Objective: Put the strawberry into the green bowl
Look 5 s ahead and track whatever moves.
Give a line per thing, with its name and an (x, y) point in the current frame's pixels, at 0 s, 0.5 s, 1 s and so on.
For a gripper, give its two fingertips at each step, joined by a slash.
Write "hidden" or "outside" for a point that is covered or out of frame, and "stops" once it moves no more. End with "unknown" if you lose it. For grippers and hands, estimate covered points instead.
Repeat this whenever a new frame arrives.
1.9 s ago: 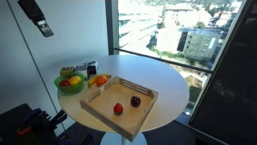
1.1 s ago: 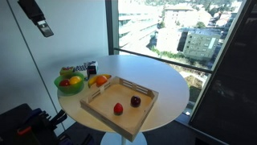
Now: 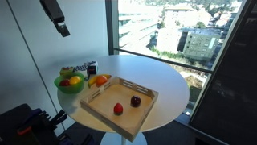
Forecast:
gripper: (66, 37)/(62, 34) (79, 43)/(70, 37) (91, 47)/(78, 41) (98, 48)/(85, 43) (98, 49)/(85, 43) (99, 53)/(86, 47) (106, 62)/(93, 55) (113, 72)/(100, 65) (117, 81)/(103, 74) (119, 86)/(105, 79) (119, 86)/(105, 78)

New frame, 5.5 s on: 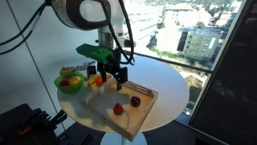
red strawberry: (118, 108) (118, 108) (118, 108) (118, 108) (118, 108) (118, 108) (118, 108) (119, 106) (116, 99) (110, 90) (102, 83)
gripper: (119, 90)/(105, 82) (122, 100)/(109, 91) (125, 106)/(111, 97) (126, 109)/(113, 101) (127, 110)/(114, 102) (127, 111)/(114, 104) (124, 112)/(116, 108) (124, 110)/(117, 106) (122, 103)/(115, 99) (116, 93)/(108, 90) (107, 86)/(100, 83)

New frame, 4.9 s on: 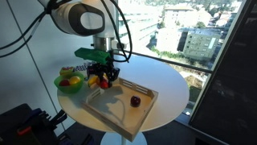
red strawberry: (104, 84) (96, 81) (94, 80) (94, 80) (90, 76) (84, 72) (79, 71) (73, 71) (69, 74) (67, 80) (66, 83)
gripper: (110, 87)/(102, 84) (101, 83)/(94, 81) (100, 83)/(92, 81) (100, 84)/(92, 82) (96, 80)/(88, 78) (90, 74)/(82, 73) (84, 71)/(77, 71) (78, 71)/(70, 70) (75, 74)/(67, 74) (76, 76)/(64, 75) (79, 75)/(64, 74)

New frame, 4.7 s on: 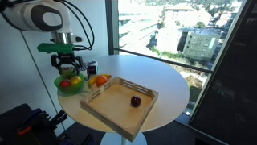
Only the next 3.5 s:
gripper: (78, 75)/(62, 74) (83, 74)/(67, 73) (92, 75)/(78, 72) (97, 75)/(84, 72) (93, 69)/(78, 66) (87, 57)/(72, 53) (87, 47)/(71, 44) (87, 45)/(72, 42)

